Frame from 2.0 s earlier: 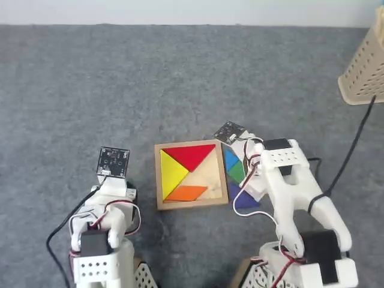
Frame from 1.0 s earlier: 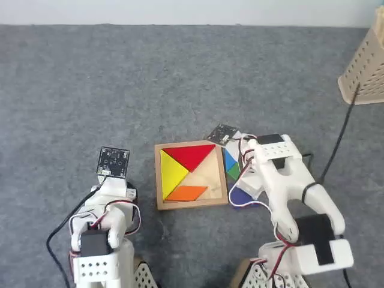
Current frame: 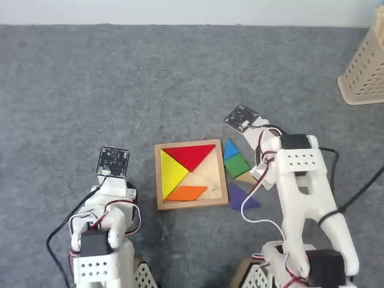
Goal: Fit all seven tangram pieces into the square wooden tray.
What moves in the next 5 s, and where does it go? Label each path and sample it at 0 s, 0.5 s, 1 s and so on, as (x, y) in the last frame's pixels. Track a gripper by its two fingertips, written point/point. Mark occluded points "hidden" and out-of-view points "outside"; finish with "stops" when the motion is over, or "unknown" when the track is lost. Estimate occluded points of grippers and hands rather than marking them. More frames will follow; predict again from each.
right gripper: (256, 176)/(268, 166) (244, 180)/(255, 171) (240, 180)/(250, 172) (226, 175)/(235, 167) (198, 172)/(207, 164) (196, 176)/(205, 167) (194, 179)/(203, 170) (191, 180)/(200, 171) (188, 181)/(197, 173) (187, 183)/(196, 174) (188, 187)/(197, 177)

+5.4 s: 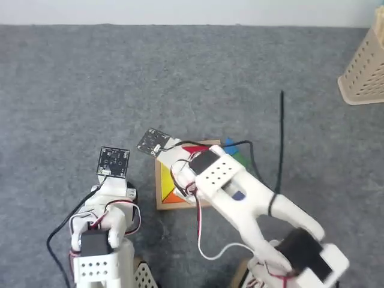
green square: (238, 163) hidden hidden hidden hidden hidden hidden hidden hidden (203, 173) (203, 173)
right gripper: (188, 190)/(198, 179) (209, 180)/(219, 170) (229, 170)/(241, 160) (228, 170)/(243, 158) (230, 168)/(244, 156) (215, 167)/(229, 156) (202, 173)/(215, 161) (198, 177)/(211, 164) (196, 179)/(209, 166) (197, 173)/(211, 160) (208, 166)/(223, 154)

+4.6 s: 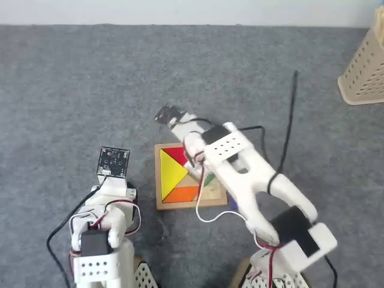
right gripper: (197, 172)/(212, 158) (211, 164)/(226, 153) (225, 157)/(240, 149) (224, 153)/(239, 145) (224, 153)/(238, 145) (227, 152)/(240, 144) (219, 157)/(232, 150) (213, 162)/(225, 155) (219, 160)/(231, 154) stops

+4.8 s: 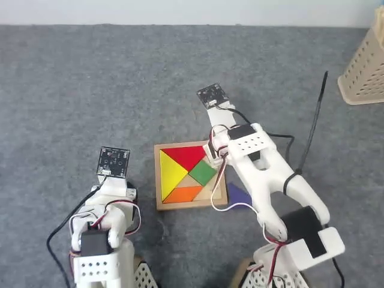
small blue triangle: hidden hidden (237, 154) (237, 154) (235, 153) (234, 151) hidden hidden hidden hidden (235, 139)
right gripper: (217, 159)/(229, 152) (217, 162)/(229, 155) (225, 157)/(238, 151) (229, 153)/(243, 148) (227, 152)/(240, 147) (225, 150)/(238, 144) (223, 145)/(235, 140) (219, 141)/(232, 136) (223, 139)/(236, 136) (226, 136)/(241, 135) (228, 134)/(243, 134)

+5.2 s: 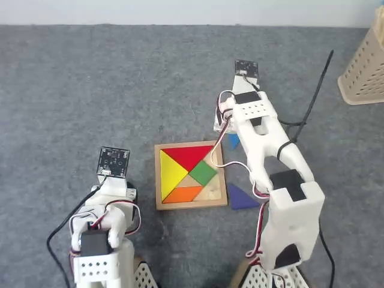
small blue triangle: (234, 139) (233, 139) (238, 144) (225, 152) (212, 160) (212, 160) (212, 160) hidden hidden (212, 160) hidden
right gripper: (227, 132)/(242, 133) (224, 135)/(241, 136) (231, 141)/(244, 140) (218, 150)/(231, 147) (205, 158)/(218, 152) (213, 169)/(227, 161) (233, 196)/(247, 185) (234, 205)/(248, 193) (228, 208)/(242, 196) (224, 213)/(238, 201) (232, 206)/(242, 197)

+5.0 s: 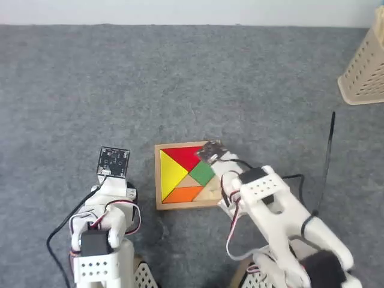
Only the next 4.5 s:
purple triangle: hidden hidden hidden hidden (178, 186) (170, 182) (178, 183) (197, 180) hidden (203, 172)
right gripper: (232, 206)/(242, 197) (242, 189)/(253, 182) (243, 179)/(254, 173) (216, 187)/(221, 177) (199, 188)/(202, 174) (189, 182)/(195, 168) (175, 182)/(186, 170) (187, 184)/(197, 172) (198, 190)/(208, 179) (207, 189)/(217, 179)

